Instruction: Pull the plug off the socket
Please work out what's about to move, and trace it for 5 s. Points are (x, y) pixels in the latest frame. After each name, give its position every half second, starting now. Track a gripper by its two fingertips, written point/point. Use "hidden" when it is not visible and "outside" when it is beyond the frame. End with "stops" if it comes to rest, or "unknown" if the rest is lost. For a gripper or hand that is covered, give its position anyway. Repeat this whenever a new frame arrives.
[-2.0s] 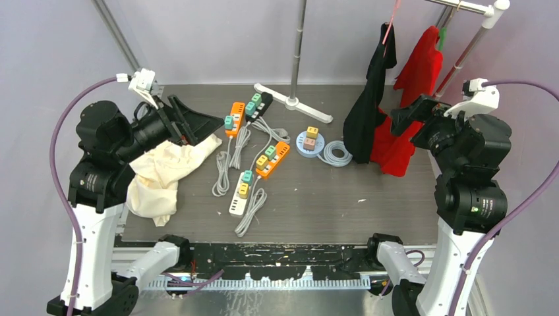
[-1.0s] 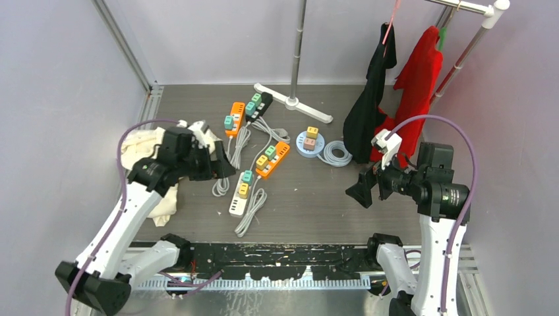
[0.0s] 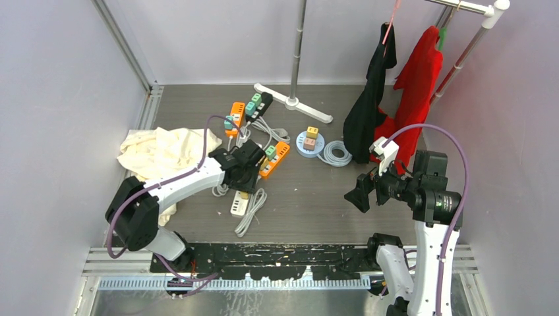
white power strip: (243, 195) (242, 194) (242, 191) (244, 178) (262, 179) (280, 189) (289, 200) (288, 203) (287, 203) (287, 203) (294, 202)
yellow cube plug: (245, 191) (245, 191) hidden hidden (264, 173) (281, 185) (292, 197) hidden (290, 198) (290, 198) (297, 198)
teal cube plug: hidden hidden hidden (257, 160) (272, 158) (291, 171) (302, 186) hidden (296, 185) stops
robot's left gripper: (242, 189)/(251, 191) (243, 189)/(247, 191) (243, 187)/(248, 190) (245, 169)/(250, 172) (261, 168)/(266, 171) (280, 180)/(285, 183) (293, 196)/(297, 200) (288, 196)/(300, 208) (284, 181)/(298, 196) (269, 203)/(271, 205) (276, 212)/(277, 213)
robot's right gripper: (346, 194)/(365, 178) (345, 194)/(364, 178) (345, 194)/(364, 178) (345, 192)/(364, 177) (345, 191)/(364, 176) (344, 192)/(363, 178) (344, 192)/(363, 178) (342, 211)/(352, 187) (343, 212)/(346, 186) (335, 206)/(338, 190) (337, 195)/(340, 191)

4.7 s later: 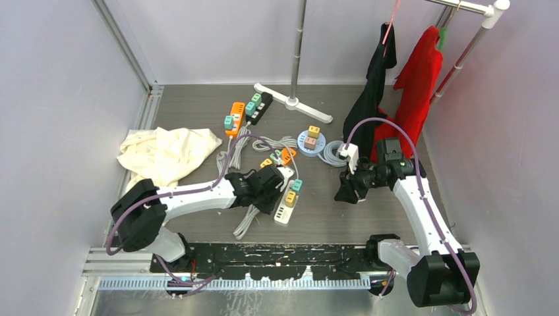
white power strip: (287, 203) (300, 201) (314, 199) (320, 197) (320, 197) (320, 197) (321, 197) (323, 201) (324, 204) stops
yellow cube plug: (290, 198) (302, 198) (316, 195) (322, 192) (322, 191) (322, 191) (322, 191) hidden hidden hidden (327, 199)
teal cube plug: (296, 185) (304, 184) (313, 182) (317, 179) (317, 178) (316, 179) (313, 182) (311, 192) (312, 196) stops
orange power strip with yellow and green plugs: (279, 161) (278, 162) (278, 162) hidden (279, 164) (278, 164) (278, 165) (280, 170) (281, 173) stops
robot's left gripper: (272, 207)/(273, 208) (283, 215)/(284, 216) (312, 211)/(315, 212) (304, 193)/(313, 201) (273, 167)/(292, 182) (259, 170)/(279, 185) (262, 169)/(280, 186) (274, 178)/(287, 200) (286, 188)/(295, 208) (302, 188)/(308, 206) (304, 188)/(309, 207)
robot's right gripper: (335, 198)/(339, 190) (338, 191)/(341, 188) (337, 176)/(341, 174) (338, 184)/(346, 178) (328, 199)/(338, 187) (320, 193)/(329, 185) (320, 191)/(325, 186) (324, 197)/(323, 189) (321, 204)/(319, 196) (325, 208)/(322, 195) (326, 204)/(326, 192)

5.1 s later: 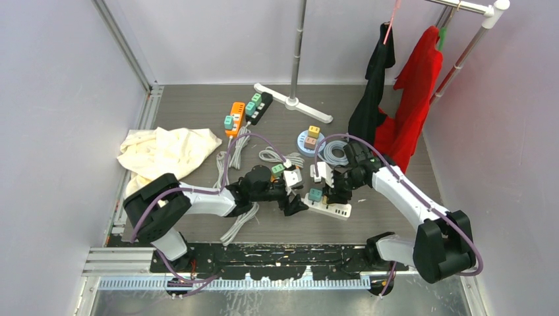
robot's left gripper: (304, 188)/(309, 207) (308, 186)/(313, 205) (313, 189)/(316, 204) (316, 195)/(317, 202) (316, 194)/(317, 201) (315, 194)/(316, 200) (316, 195)/(316, 201) (316, 199)/(317, 205) stops

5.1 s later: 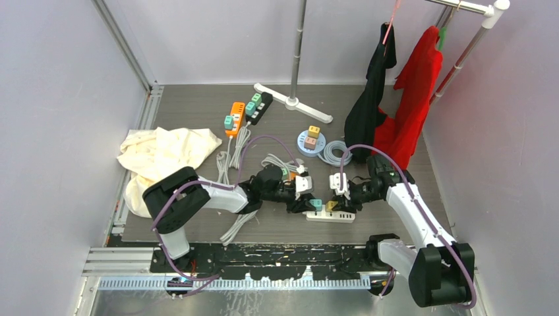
yellow cube plug: (332, 206) (329, 203) (332, 203) (330, 203) (332, 204) (334, 196) (336, 189) (328, 178) (326, 172) (326, 169) hidden
robot's left gripper: (314, 200)/(315, 207) (313, 198)/(313, 205) (314, 199)/(315, 205) (313, 197)/(313, 203) (315, 198)/(316, 204) (315, 197)/(316, 203) (306, 190)/(310, 205) (301, 154)/(314, 168) (307, 158)/(321, 174) (319, 161)/(333, 181) (323, 168)/(332, 180)
robot's right gripper: (333, 209)/(333, 201) (329, 204)/(330, 197) (333, 206)/(333, 199) (330, 201)/(331, 193) (332, 207)/(332, 199) (336, 193)/(339, 186) (336, 188)/(339, 184) (330, 171)/(333, 170) (328, 166)/(330, 167) stops

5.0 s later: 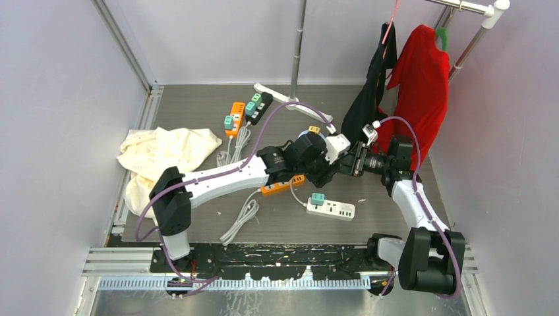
yellow cube plug: hidden hidden hidden (227, 166) (203, 179) (201, 181) (200, 182) (200, 182) (200, 182) hidden (200, 182)
robot's left gripper: (323, 168)/(332, 179) (323, 169)/(330, 178) (279, 167)/(288, 172) (219, 164)/(229, 161) (198, 182)/(209, 178) (192, 181)/(207, 173) (212, 147)/(225, 138) (254, 129)/(264, 134) (268, 143)/(279, 167) (276, 167)/(285, 190) (278, 171)/(287, 193)
robot's right gripper: (328, 166)/(330, 167) (326, 165)/(330, 168) (326, 171)/(332, 172) (326, 172)/(334, 173) (326, 172)/(334, 172) (326, 172)/(335, 173) (328, 176)/(337, 172) (331, 185)/(340, 172) (328, 207)/(325, 184) (319, 207)/(317, 188) (317, 202)/(317, 195)

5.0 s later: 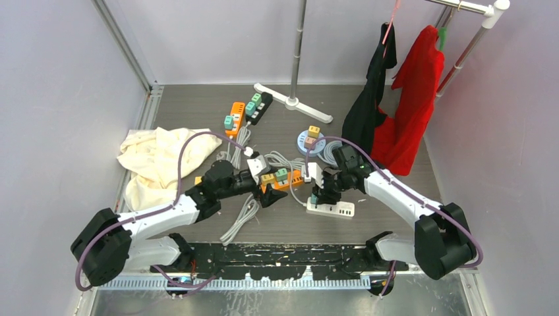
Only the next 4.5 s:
white power strip: (331, 208) (332, 200) (328, 191) (327, 192) (326, 192) (323, 193) (312, 195) (321, 200) (328, 208) (325, 212)
teal cube plug: (317, 198) (326, 182) (327, 172) (327, 172) (327, 173) (326, 173) (323, 172) (331, 161) (333, 162) (328, 166)
robot's left gripper: (278, 171)/(288, 193) (283, 161)/(298, 170) (297, 170)/(311, 165) (304, 180)/(316, 175) (314, 178)/(318, 176) (313, 178)/(318, 175) (302, 183)/(306, 180) (316, 186)/(321, 184) (305, 188)/(318, 187) (289, 163)/(306, 172)
robot's right gripper: (316, 202)/(317, 195) (326, 179)/(330, 174) (327, 172)/(331, 169) (326, 171)/(330, 168) (324, 172)/(329, 170) (326, 172)/(331, 170) (321, 173)/(325, 170) (330, 161)/(335, 159) (331, 163)/(336, 161) (327, 167)/(331, 165)

